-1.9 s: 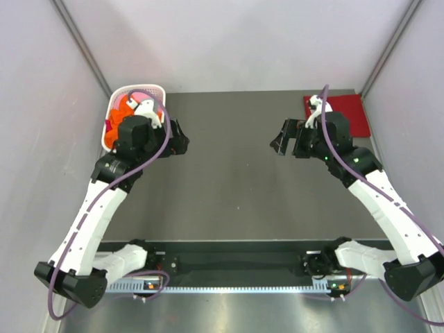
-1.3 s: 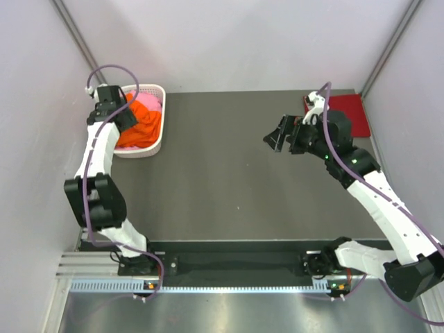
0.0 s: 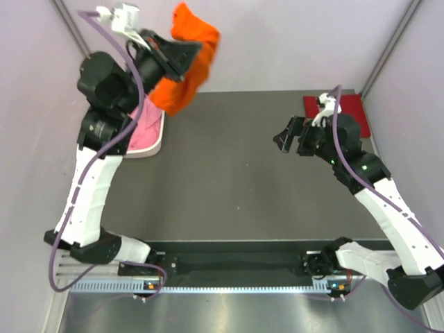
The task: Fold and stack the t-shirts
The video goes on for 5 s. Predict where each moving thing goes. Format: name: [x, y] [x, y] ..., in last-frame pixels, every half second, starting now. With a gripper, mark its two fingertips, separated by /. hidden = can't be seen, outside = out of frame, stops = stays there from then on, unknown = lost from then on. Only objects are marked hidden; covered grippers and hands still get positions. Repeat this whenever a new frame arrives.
orange t-shirt: [185, 61] [223, 164] [221, 168] [229, 168] [237, 168] [244, 169] stops
robot's left gripper: [200, 43]/[200, 43] [194, 180]/[200, 179] [185, 183]/[199, 179] [200, 202]/[202, 201] [203, 126]/[203, 126] [188, 196]/[192, 194] [192, 180]/[205, 176] [192, 185]/[203, 183] [196, 189]/[205, 187] [194, 191]/[203, 189] [196, 192]/[200, 192]
robot's right gripper: [275, 137]/[298, 139] [277, 157]/[300, 161] [246, 154]/[263, 154] [236, 163]/[244, 161] [266, 113]/[266, 113] [287, 181]/[299, 183] [290, 151]/[304, 157] [287, 138]/[296, 145] [287, 139]/[295, 146] [288, 139]/[295, 146] [295, 146]/[296, 147]

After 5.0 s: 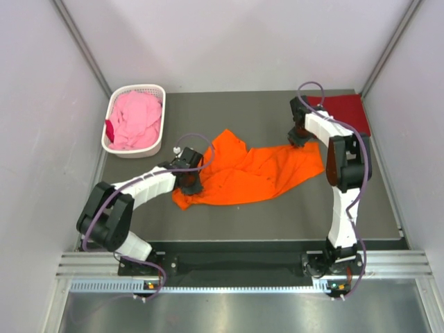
orange t-shirt: [246, 170] [248, 152] [248, 159] [248, 162] [248, 163] [248, 164] [248, 163] [248, 163] [244, 159] [244, 153] [247, 150]
robot's left gripper: [196, 192]/[200, 192] [194, 142]/[194, 142] [184, 183]/[185, 182] [186, 141]/[194, 139] [210, 131]/[219, 131] [219, 127]/[225, 126] [224, 127]/[229, 127] [225, 124]/[231, 124] [227, 123]/[227, 123] [199, 62]/[199, 62] [211, 96]/[217, 95]
robot's right gripper: [295, 146]/[296, 147] [296, 114]/[296, 114] [310, 154]/[310, 154] [306, 189]/[306, 189] [308, 193]/[308, 193] [307, 193]/[307, 193] [306, 190]/[306, 190] [306, 189]/[306, 189] [308, 182]/[308, 182] [320, 170]/[320, 170] [319, 176]/[319, 176]

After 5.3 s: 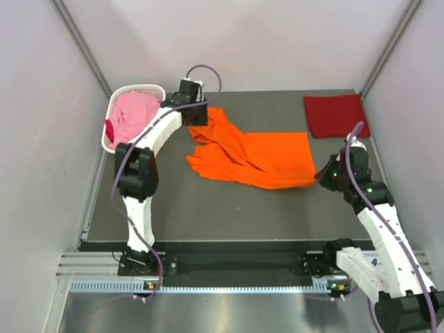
orange t-shirt: [247, 153] [248, 153] [250, 144] [250, 153] [250, 159] [250, 159] [250, 159] [250, 159] [249, 158] [251, 141] [256, 124]
robot's left gripper: [198, 125]/[207, 125] [199, 158]/[205, 157] [203, 109]/[203, 109] [193, 186]/[197, 186] [183, 188]/[189, 186] [183, 196]/[191, 192] [180, 193]/[187, 186] [182, 193]/[186, 187] [190, 192]/[192, 189] [178, 135]/[178, 135] [134, 66]/[134, 66]
robot's right gripper: [317, 176]/[317, 176] [313, 177]/[313, 177] [315, 149]/[315, 149] [323, 172]/[323, 172] [318, 191]/[318, 191] [317, 190]/[317, 190] [317, 189]/[317, 189] [317, 188]/[318, 188] [317, 187]/[317, 187] [326, 151]/[326, 151] [377, 111]/[378, 111]

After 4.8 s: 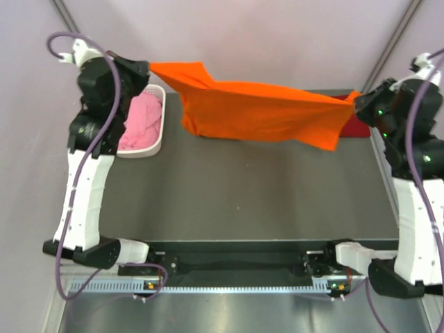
orange t-shirt: [257, 110] [255, 141] [249, 136] [246, 97] [245, 140] [244, 165] stops
robot's left gripper: [146, 63]/[146, 63] [133, 72]/[133, 72] [163, 53]/[163, 53] [145, 49]/[145, 49] [163, 174]/[163, 174] [160, 187]/[160, 187] [168, 178]/[168, 178] [177, 154]/[177, 154] [179, 151]/[179, 151] [177, 154]/[177, 154] [175, 156]/[176, 155]
robot's right gripper: [359, 99]/[359, 99] [386, 117]/[386, 117] [335, 82]/[335, 82] [356, 72]/[356, 72] [333, 169]/[333, 170] [327, 191]/[327, 191] [324, 192]/[324, 192] [329, 186]/[329, 186] [328, 186]/[328, 186] [327, 183]/[327, 183] [326, 183]/[328, 184]

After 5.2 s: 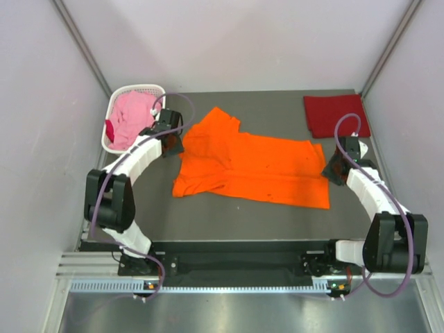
robot's left gripper: [172, 154]/[179, 152] [184, 188]/[188, 187] [166, 184]/[170, 183] [172, 183]/[180, 180] [172, 197]/[176, 195] [169, 185]/[173, 184] [174, 159]/[181, 157] [182, 165]/[186, 164] [189, 164]/[189, 164] [189, 161]/[189, 161] [188, 154]/[188, 154]
robot's right gripper: [326, 176]/[331, 179] [318, 194]/[322, 197] [328, 197]/[332, 200] [321, 189]/[325, 192] [322, 196]/[326, 199] [327, 195]/[331, 198] [252, 152]/[261, 151] [218, 163]/[226, 160] [217, 166]/[221, 164] [220, 164]/[220, 164] [220, 161]/[220, 161]

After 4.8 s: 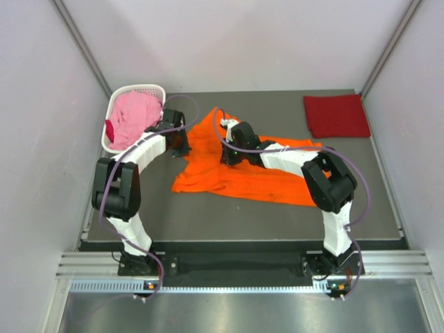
robot's left gripper: [188, 154]/[188, 154] [188, 156]/[191, 155] [193, 160]/[193, 160] [197, 150]/[197, 150] [197, 149]/[197, 149] [196, 149]/[197, 149] [198, 152]/[198, 152] [196, 146]/[196, 146] [196, 144]/[196, 144] [199, 151]/[201, 151] [203, 151]/[205, 151]

